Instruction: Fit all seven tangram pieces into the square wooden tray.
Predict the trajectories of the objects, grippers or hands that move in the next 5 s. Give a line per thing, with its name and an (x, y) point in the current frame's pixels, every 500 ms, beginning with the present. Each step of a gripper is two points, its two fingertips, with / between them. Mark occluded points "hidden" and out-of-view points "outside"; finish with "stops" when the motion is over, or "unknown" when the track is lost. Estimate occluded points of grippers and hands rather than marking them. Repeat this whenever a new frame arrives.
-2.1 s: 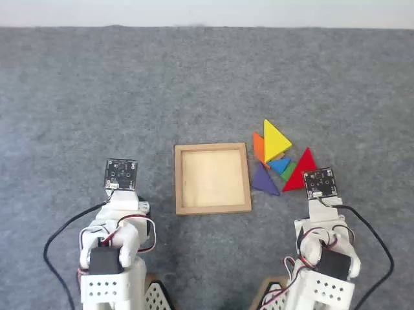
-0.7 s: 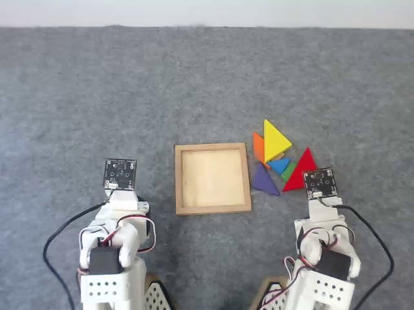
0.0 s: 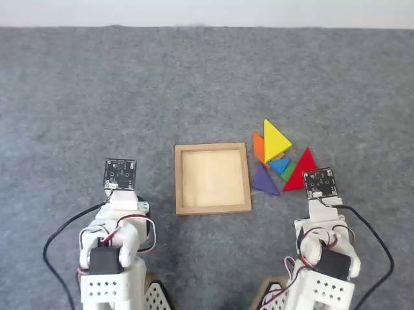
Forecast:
red large triangle: (303, 174) (303, 174) (303, 174) (303, 174) (303, 174) (303, 174) (306, 173) (308, 170) (307, 164) (306, 159) (306, 156)
right gripper: (309, 218)/(316, 218) (309, 218)/(316, 218) (310, 217)/(316, 217) (311, 216)/(318, 215) (312, 201)/(320, 201) (292, 170)/(310, 168) (296, 171)/(317, 171) (297, 169)/(321, 170) (294, 164)/(318, 164) (292, 159)/(316, 158) (295, 156)/(317, 154)

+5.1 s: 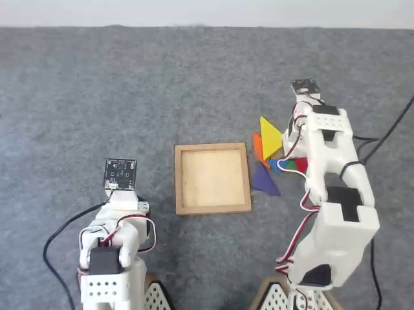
red large triangle: (307, 155) (304, 151) (303, 149) (301, 147) stops
blue small triangle: (278, 165) (278, 165) (278, 165) (278, 165) (278, 165) (278, 165) (278, 165) (280, 167) (280, 170) (281, 174) (281, 174)
right gripper: (296, 155)/(318, 154) (298, 155)/(316, 150) (298, 155)/(314, 146) (295, 154)/(312, 144) (291, 152)/(308, 141) (294, 152)/(311, 142) (291, 150)/(308, 140) (278, 143)/(295, 134) (283, 146)/(300, 136) (289, 149)/(306, 138) (289, 148)/(306, 138)

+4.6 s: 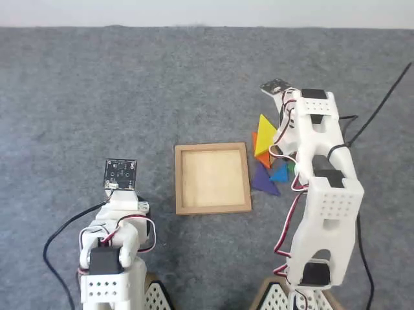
red large triangle: (298, 145) (299, 145) (300, 146) (302, 147) (303, 146) (300, 142) (296, 143) (299, 157) (299, 162) (301, 167) (301, 172)
right gripper: (290, 150)/(307, 139) (288, 148)/(306, 138) (289, 147)/(307, 138) (297, 152)/(314, 144) (297, 151)/(313, 142) (286, 145)/(301, 138) (275, 143)/(292, 137) (291, 152)/(311, 149) (294, 152)/(312, 149) (296, 150)/(314, 148) (292, 163)/(311, 160)

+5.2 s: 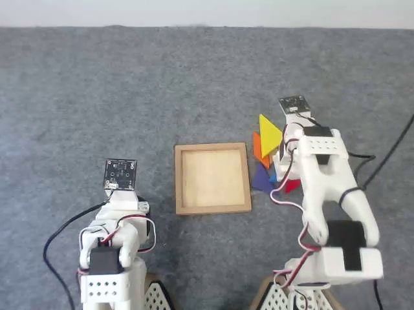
red large triangle: (301, 175) (298, 182) (295, 189) (293, 194) (293, 194) (295, 200) (295, 203) (294, 203) (294, 203) (294, 203) (292, 197)
right gripper: (290, 172)/(309, 169) (281, 168)/(301, 164) (272, 164)/(293, 160) (268, 165)/(289, 160) (282, 183)/(303, 177) (287, 184)/(306, 178) (289, 181)/(310, 177) (292, 188)/(315, 187) (293, 189)/(316, 192) (286, 192)/(310, 195) (286, 187)/(309, 189)

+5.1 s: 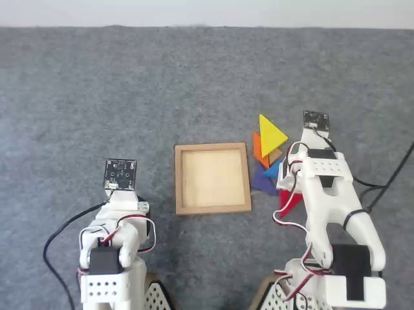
red large triangle: (291, 195) (289, 191) (291, 192) (294, 193) (298, 192) (304, 191) (305, 189) (305, 188) (305, 189) (299, 187) (290, 184)
right gripper: (287, 185)/(309, 188) (291, 183)/(312, 187) (290, 185)/(312, 187) (289, 186)/(311, 186) (291, 188)/(314, 185) (298, 190)/(318, 184) (298, 192)/(317, 183) (297, 191)/(316, 182) (297, 192)/(315, 183) (292, 191)/(309, 182) (282, 187)/(300, 180)

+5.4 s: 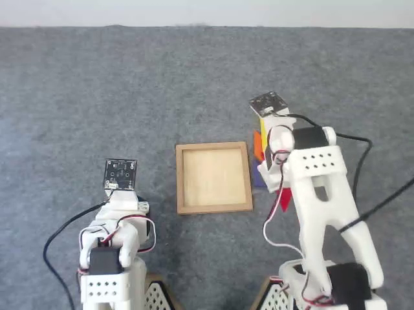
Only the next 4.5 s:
red large triangle: (283, 181) (240, 173) (211, 172) (204, 174) (202, 177) (200, 180) (200, 180) (195, 176) (191, 173) (191, 173)
right gripper: (275, 185)/(293, 178) (233, 178)/(250, 169) (204, 175)/(222, 170) (209, 178)/(226, 173) (221, 181)/(238, 176) (234, 185)/(250, 179) (227, 202)/(236, 195) (209, 196)/(215, 191) (202, 193)/(209, 188) (260, 167)/(267, 163)

